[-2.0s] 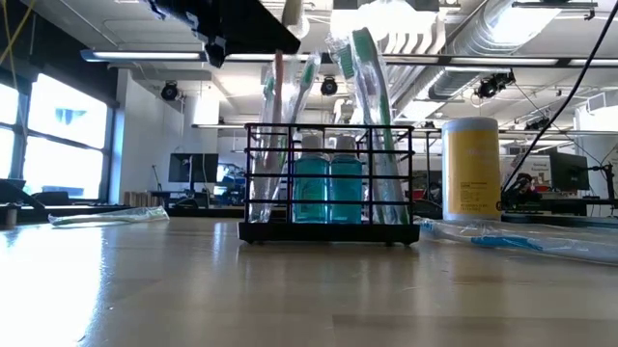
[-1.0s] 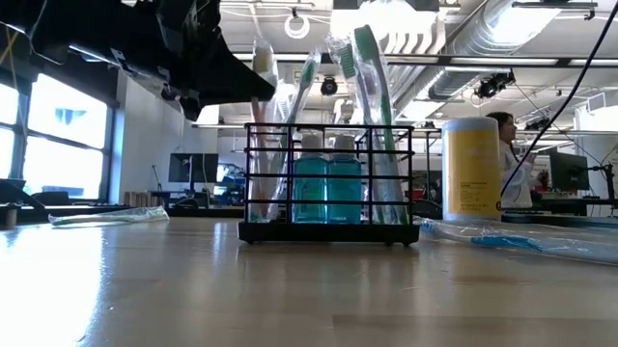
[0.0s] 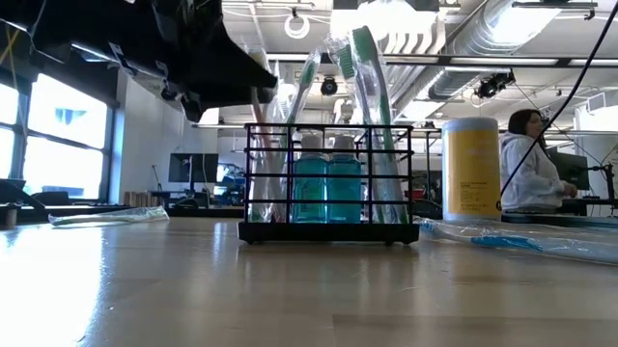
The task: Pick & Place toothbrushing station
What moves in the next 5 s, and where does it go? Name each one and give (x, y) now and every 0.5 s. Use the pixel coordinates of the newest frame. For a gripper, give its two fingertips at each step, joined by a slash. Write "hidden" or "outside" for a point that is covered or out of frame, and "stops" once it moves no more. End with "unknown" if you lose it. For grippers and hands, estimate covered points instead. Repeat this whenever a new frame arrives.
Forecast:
robot's left gripper: (273, 96)/(276, 83) (282, 91)/(286, 67) (286, 72)/(291, 50) (281, 61)/(284, 39) (268, 31)/(271, 11) (202, 40)/(208, 40) (154, 96)/(159, 99) (128, 180)/(140, 183) (119, 209)/(134, 211) (97, 231)/(112, 235) (117, 229)/(118, 229)
robot's right gripper: outside outside outside outside outside outside outside outside outside outside outside/(417, 13)

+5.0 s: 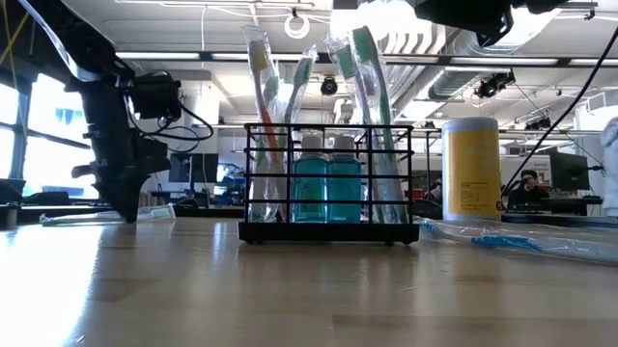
wrapped green toothbrush: (109, 217) (121, 144) (88, 48) (106, 23) hidden (265, 14) (268, 35) (273, 68) (279, 102) (282, 119) (283, 124)
robot's left gripper: (117, 229)/(118, 229) (149, 161)/(149, 161) outside outside outside outside outside (278, 10)/(278, 10) (281, 50)/(281, 50) (293, 89)/(292, 87) (289, 69)/(280, 59)
robot's right gripper: outside/(417, 13) (438, 4)/(423, 30) outside/(423, 22) outside/(419, 8) outside outside outside outside outside outside outside

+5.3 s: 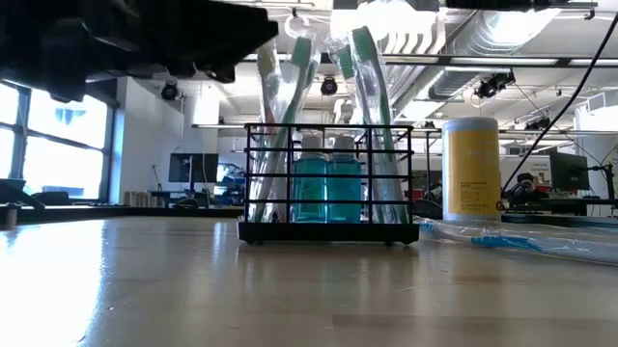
wrapped blue toothbrush: (436, 227) (436, 227) (436, 227) (436, 227) (436, 227) (436, 227) (436, 226) (437, 204) (448, 101) (497, 26) (498, 12)
robot's left gripper: (279, 31)/(268, 21) outside outside (210, 2)/outside (209, 9)/outside (206, 20)/(186, 8) (206, 20)/(186, 7) (206, 21)/(186, 7) (202, 39)/(182, 21) (210, 24)/outside (208, 15)/outside
robot's right gripper: outside/(445, 1) (418, 36)/(435, 39) (386, 146)/(401, 153) (391, 171)/(406, 178) (376, 203)/(392, 208) (398, 219)/(414, 218) (414, 223)/(419, 222) (417, 209)/(417, 209) (426, 102)/(426, 102) (484, 8)/(484, 8) outside

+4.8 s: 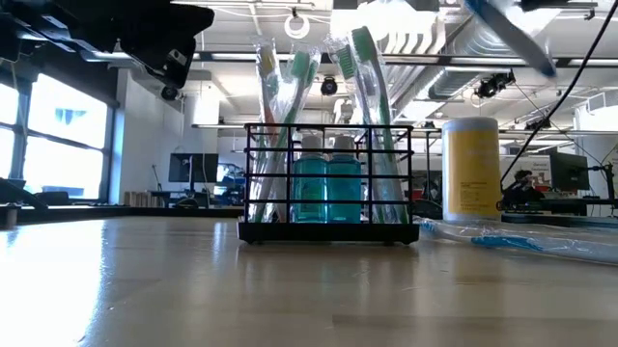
wrapped blue toothbrush: (494, 17) (504, 4) (436, 12) (380, 17) (370, 56) (363, 83) stops
robot's left gripper: (210, 15)/outside (204, 8)/outside (205, 3)/outside (203, 10)/outside (204, 6)/outside (204, 4)/outside outside outside outside outside outside
robot's right gripper: outside outside outside outside (361, 12)/(361, 13) (354, 44)/(354, 44) (357, 37)/(357, 37) (357, 37)/(357, 37) (359, 34)/(358, 35) stops

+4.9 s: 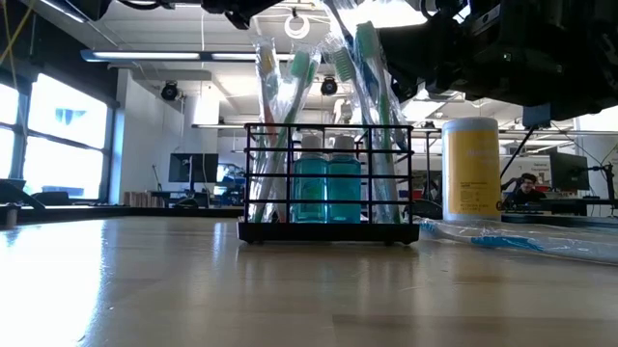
wrapped blue toothbrush: (364, 78) (364, 78) (364, 79) (364, 77) (374, 85) (378, 96) (380, 102) (378, 112) (377, 124) stops
robot's left gripper: outside outside outside outside (360, 11)/(360, 11) (367, 13)/(367, 13) (367, 14)/(367, 14) (364, 22)/(364, 22) (368, 47)/(368, 46) (365, 51)/(366, 33) (358, 40)/(359, 19)
robot's right gripper: (360, 32)/(360, 33) (359, 34)/(358, 35) (359, 35)/(358, 36) (361, 31)/(361, 32) (379, 47)/(379, 47) (394, 37)/(394, 37) (392, 57)/(392, 61) (423, 48)/(423, 52) (436, 44)/(438, 46) (447, 45)/(449, 47) (467, 36)/(466, 43)

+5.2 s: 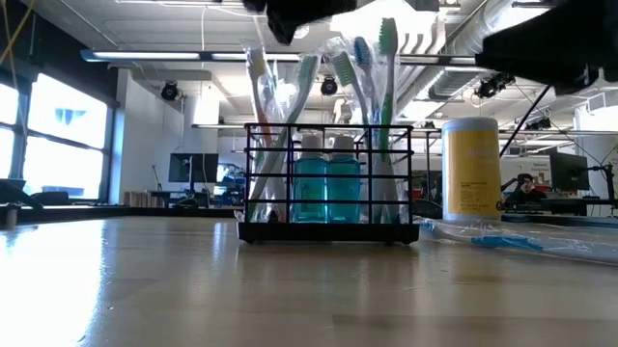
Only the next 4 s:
wrapped blue toothbrush: (529, 241) (529, 241) (529, 240) (529, 239) (529, 238) (531, 176) (533, 74) (507, 45) (468, 24)
robot's left gripper: (355, 9)/outside outside outside outside outside outside outside outside outside
robot's right gripper: (481, 46)/(476, 59) (472, 139)/(464, 145) (460, 199)/(461, 197) (463, 228)/(469, 224) (476, 241)/(479, 238) (525, 235)/(525, 235) (488, 64)/(488, 64) (491, 18)/(492, 18) outside

